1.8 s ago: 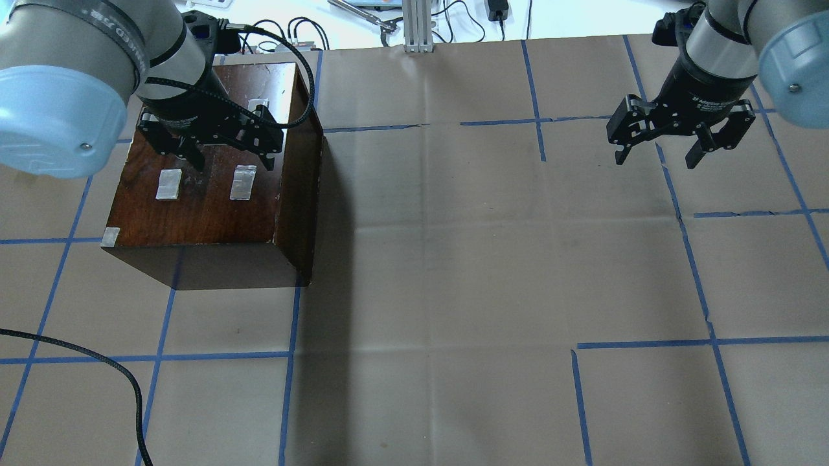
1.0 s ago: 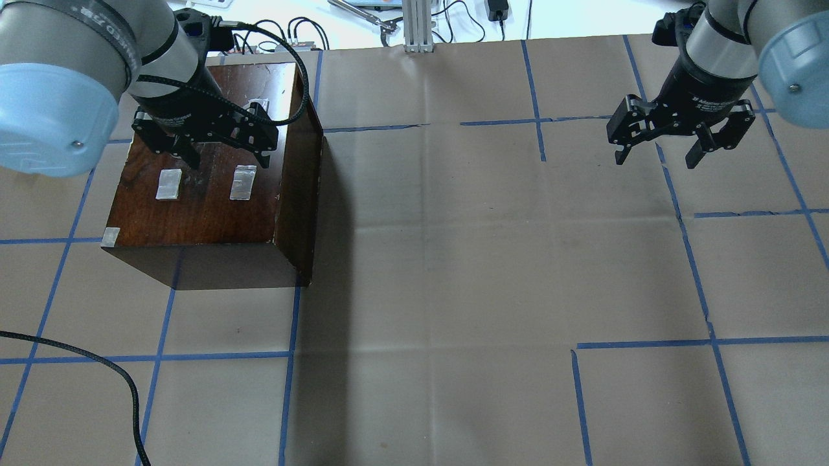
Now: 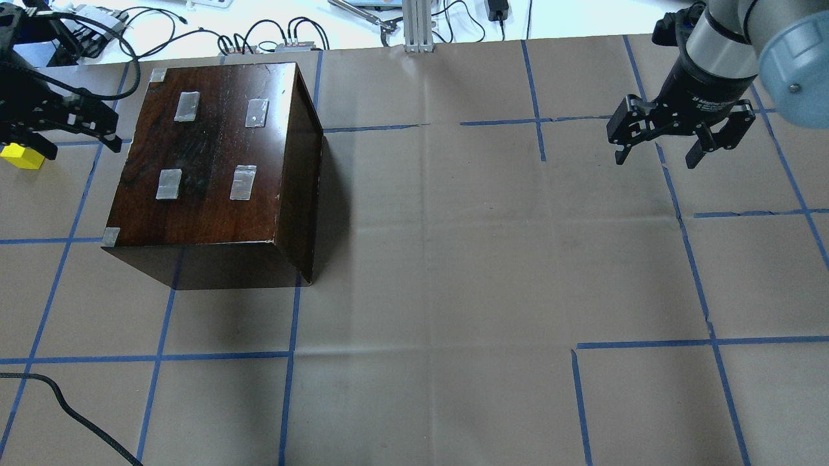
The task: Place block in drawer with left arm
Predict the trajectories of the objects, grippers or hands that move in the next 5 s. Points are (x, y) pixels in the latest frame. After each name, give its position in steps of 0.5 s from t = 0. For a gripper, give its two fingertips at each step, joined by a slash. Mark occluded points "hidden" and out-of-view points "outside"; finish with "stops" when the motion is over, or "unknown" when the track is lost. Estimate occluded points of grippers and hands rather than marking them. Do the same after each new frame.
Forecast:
robot's left gripper: (58, 155)/(117, 148) (13, 141)/(67, 131) (38, 138)/(84, 125) (69, 148)/(108, 136) (78, 159)/(114, 149) (90, 168)/(125, 157) (101, 175)/(134, 165) (107, 178)/(139, 168) (104, 178)/(136, 168) (97, 177)/(129, 168) (81, 180)/(114, 172)

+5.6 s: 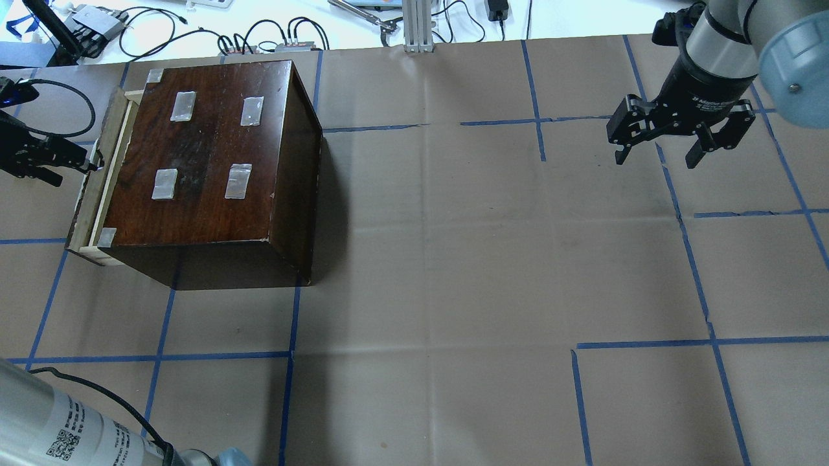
light wooden drawer: (154, 179) (138, 180) (127, 180) (118, 181) stops
robot's left gripper: (63, 182)/(98, 175) (43, 188)/(78, 182) (34, 187)/(69, 182) (16, 189)/(53, 187) outside/(22, 180) outside outside outside outside/(11, 145) outside/(29, 158) (3, 161)/(33, 160)

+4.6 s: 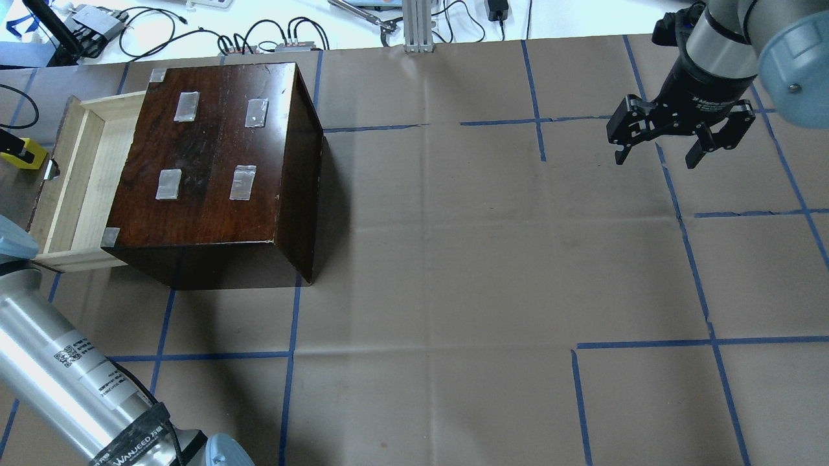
yellow block: (23, 154) (23, 154) (23, 154) (17, 149) (1, 137) hidden hidden hidden (50, 139) (91, 154) (101, 163)
robot's left gripper: outside/(31, 159) (5, 161)/(33, 160) (9, 159)/(32, 158) (7, 156)/(27, 155) outside outside outside outside (42, 147)/(71, 142) (80, 166)/(109, 160) (90, 173)/(118, 167)

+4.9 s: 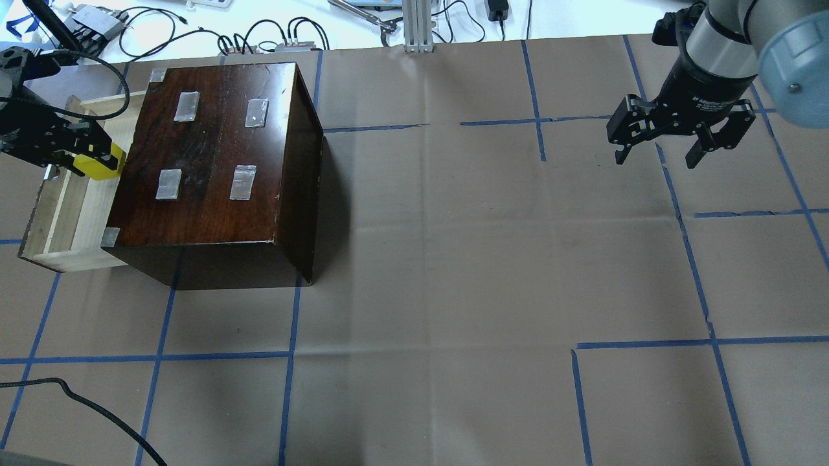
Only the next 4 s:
yellow block: (100, 160) (105, 173) (106, 190) stops
robot's left gripper: (89, 172)/(117, 166) (96, 179)/(123, 173) (61, 162)/(111, 153) (40, 159)/(96, 149) (76, 153)/(134, 139) (143, 160)/(204, 148) (191, 175)/(254, 165) (205, 180)/(268, 170) (208, 180)/(270, 170)

